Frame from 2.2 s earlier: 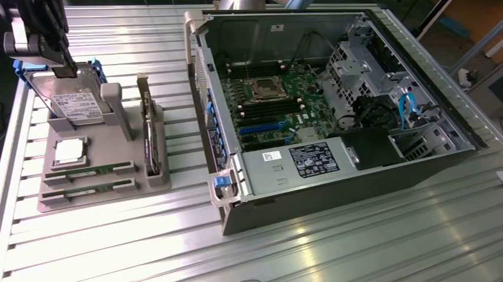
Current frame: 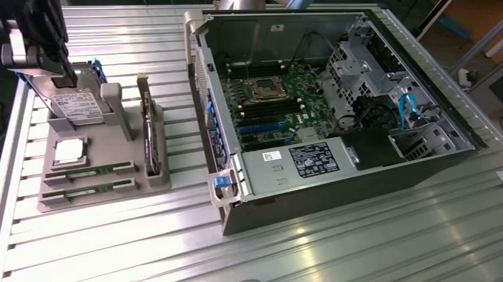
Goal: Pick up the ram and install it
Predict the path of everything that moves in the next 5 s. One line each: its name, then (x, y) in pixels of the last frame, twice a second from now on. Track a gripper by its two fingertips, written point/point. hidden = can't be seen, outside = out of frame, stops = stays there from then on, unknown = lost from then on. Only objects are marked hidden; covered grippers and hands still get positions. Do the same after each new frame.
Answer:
gripper: (69, 82)/(69, 83) (69, 86)/(69, 87) (68, 90)/(68, 91) (67, 94)/(67, 95) (66, 97)/(66, 98) (66, 97)/(66, 98) (67, 99)/(67, 100) (70, 108)/(70, 108) (72, 115)/(72, 115) (75, 121)/(75, 121) (78, 127)/(78, 128)

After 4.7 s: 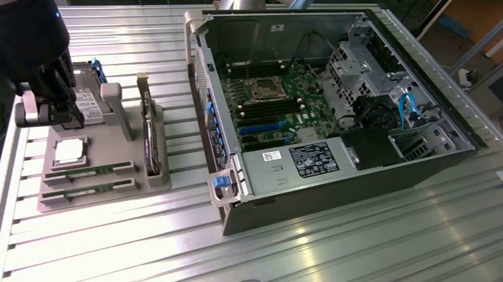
gripper: (76, 123)/(76, 124) (79, 130)/(79, 131) (81, 137)/(81, 138) (84, 143)/(83, 144) (86, 149)/(86, 150) (88, 155)/(88, 156) (90, 161)/(90, 161) (93, 167)/(93, 168) (96, 168)/(96, 172) (104, 173)/(103, 186) (105, 175)/(104, 187)

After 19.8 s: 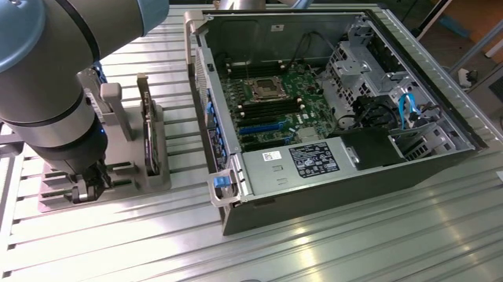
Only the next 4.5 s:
green RAM stick: (87, 190) (86, 189) (85, 188) (84, 188) (83, 187) (80, 185) (77, 183) (75, 180) (72, 178) (68, 175)
gripper: (104, 184)/(104, 185) (103, 183)/(103, 184) (102, 182)/(102, 183) (101, 181)/(101, 182) (100, 179)/(100, 180) (99, 178)/(99, 179) (97, 175)/(97, 177) (96, 173)/(96, 174) (94, 171)/(94, 172) (91, 168)/(91, 169)

